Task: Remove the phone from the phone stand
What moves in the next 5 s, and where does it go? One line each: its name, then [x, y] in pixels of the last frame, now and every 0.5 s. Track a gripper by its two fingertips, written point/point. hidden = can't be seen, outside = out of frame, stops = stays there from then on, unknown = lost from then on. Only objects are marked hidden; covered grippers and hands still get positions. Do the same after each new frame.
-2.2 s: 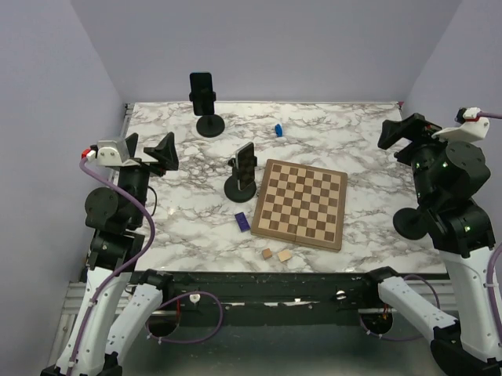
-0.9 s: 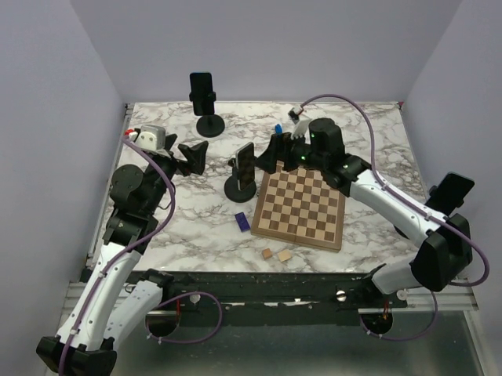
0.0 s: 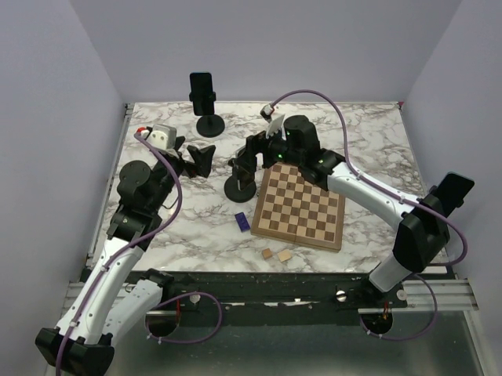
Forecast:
robot's left gripper: [187, 137]/[214, 145] [191, 138]/[217, 147] [197, 142]/[221, 150] [203, 141]/[228, 149] [216, 153]/[237, 162] [225, 160]/[239, 167] [233, 162]/[243, 168] [237, 163]/[241, 166] [238, 164]/[243, 166] [241, 166]/[245, 169] [234, 163]/[239, 166]
robot's right gripper: [235, 161]/[254, 149] [231, 164]/[250, 152] [232, 161]/[249, 152] [233, 157]/[250, 151] [231, 154]/[250, 149] [233, 153]/[251, 149] [232, 153]/[250, 149] [232, 153]/[250, 149] [236, 152]/[253, 148] [239, 155]/[252, 148] [236, 149]/[251, 144]

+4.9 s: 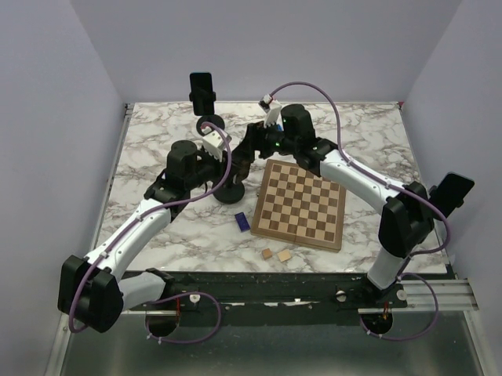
black phone with silver edge: [243, 162] [245, 159] [247, 161] [254, 159] [259, 150] [255, 147] [252, 149] [251, 149] [245, 153] stops
black round-base phone stand: [233, 179] [237, 174] [240, 174] [243, 172] [250, 166] [248, 165] [247, 165] [246, 165] [241, 168] stops
robot's left gripper: [235, 163]/[239, 166] [237, 163]/[241, 166] [239, 167]/[243, 170] [233, 166]/[234, 167] [230, 161]/[238, 167] [235, 159]/[248, 167] [238, 156]/[245, 161] [237, 155]/[245, 159] [225, 151]/[243, 158] [228, 156]/[243, 162] [235, 160]/[237, 161]
robot's right gripper: [235, 150]/[250, 145] [239, 150]/[254, 142] [239, 157]/[252, 145] [247, 157]/[258, 144] [250, 143]/[266, 138] [247, 139]/[265, 137] [239, 145]/[258, 143] [239, 144]/[257, 142] [233, 149]/[252, 146] stops

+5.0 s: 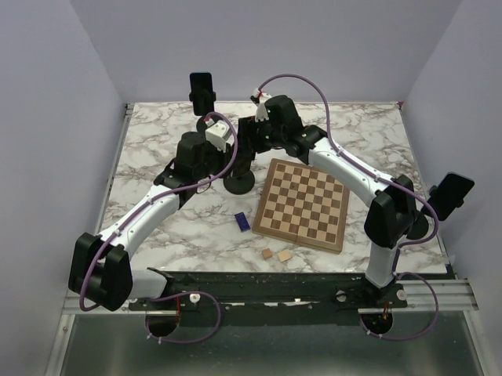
robot's left gripper: [235, 160]/[238, 162] [236, 162]/[239, 163] [233, 159]/[236, 161] [237, 159]/[247, 165] [213, 146]/[236, 159] [191, 146]/[217, 154] [193, 147]/[219, 155] [202, 149]/[227, 158] [219, 152]/[238, 162] [232, 160]/[243, 166] [238, 163]/[244, 166]
robot's right gripper: [231, 150]/[249, 145] [233, 154]/[248, 145] [237, 152]/[247, 144] [242, 147]/[265, 146] [238, 142]/[264, 142] [236, 145]/[262, 146] [236, 147]/[263, 147] [236, 145]/[261, 145] [236, 145]/[257, 144] stops

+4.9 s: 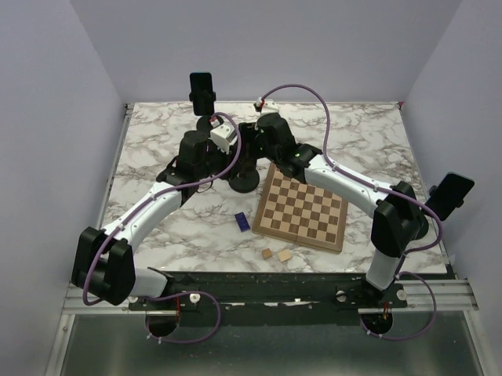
black phone with silver edge: [248, 155] [248, 156] [247, 160] [247, 161] [246, 158] [245, 158] [244, 159] [246, 160] [247, 161] [250, 160] [268, 160]
robot's left gripper: [238, 163]/[244, 166] [240, 165]/[241, 165] [243, 171]/[244, 171] [231, 164]/[240, 170] [235, 163]/[248, 173] [238, 160]/[247, 165] [239, 160]/[244, 163] [242, 164]/[246, 167] [241, 164]/[246, 167] [235, 168]/[239, 170] [212, 145]/[227, 154]
robot's right gripper: [234, 146]/[254, 143] [234, 147]/[254, 143] [237, 156]/[250, 145] [234, 152]/[248, 144] [232, 146]/[248, 141] [228, 147]/[246, 142] [231, 144]/[250, 140] [233, 150]/[248, 141] [234, 153]/[246, 142] [227, 156]/[236, 146] [256, 140]/[274, 135]

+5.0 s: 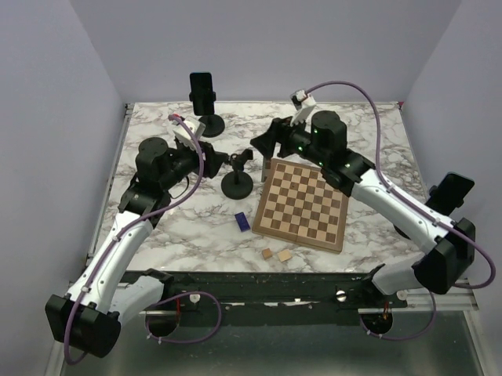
black phone with silver edge: [266, 160] [303, 157] [320, 136] [319, 145] [317, 146] stops
robot's left gripper: [213, 145]/[228, 154] [213, 147]/[228, 155] [215, 149]/[229, 155] [218, 150]/[231, 156] [219, 151]/[232, 157] [219, 151]/[232, 157] [220, 152]/[233, 158] [221, 150]/[234, 157] [225, 153]/[239, 159] [229, 153]/[242, 161] [231, 155]/[245, 163]
robot's right gripper: [252, 140]/[268, 135] [301, 135]/[322, 138] [315, 122]/[333, 125] [319, 135]/[320, 135] [320, 134]/[322, 134] [308, 134]/[320, 133] [306, 132]/[328, 132] [348, 144]/[376, 153] [405, 143]/[431, 164] [433, 153]/[455, 176] [447, 163]/[465, 187]

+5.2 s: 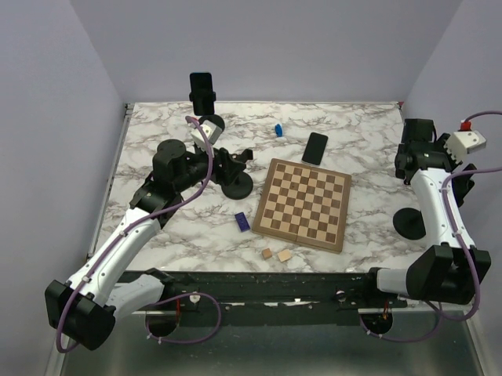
black phone with blue edge: [448, 197] [449, 195] [449, 194] [444, 188] [419, 176] [391, 164] stops
black round-base phone stand: [426, 214] [427, 213] [427, 212] [423, 207] [400, 196] [375, 186] stops
robot's left gripper: [233, 156]/[246, 165] [234, 157]/[247, 166] [235, 157]/[248, 166] [235, 158]/[248, 167] [235, 158]/[248, 167] [235, 159]/[248, 168] [235, 158]/[249, 168] [253, 168]/[267, 185] [328, 177]/[342, 193] [366, 175]/[381, 185] [379, 173]/[389, 178]
robot's right gripper: [452, 167]/[467, 189] [454, 172]/[465, 191] [457, 178]/[463, 189] [457, 182]/[458, 184] [425, 167]/[426, 168] [395, 156]/[398, 158] [372, 154]/[397, 168] [355, 127]/[387, 135] [386, 113]/[416, 126] [412, 99]/[437, 121] [408, 103]/[433, 124]

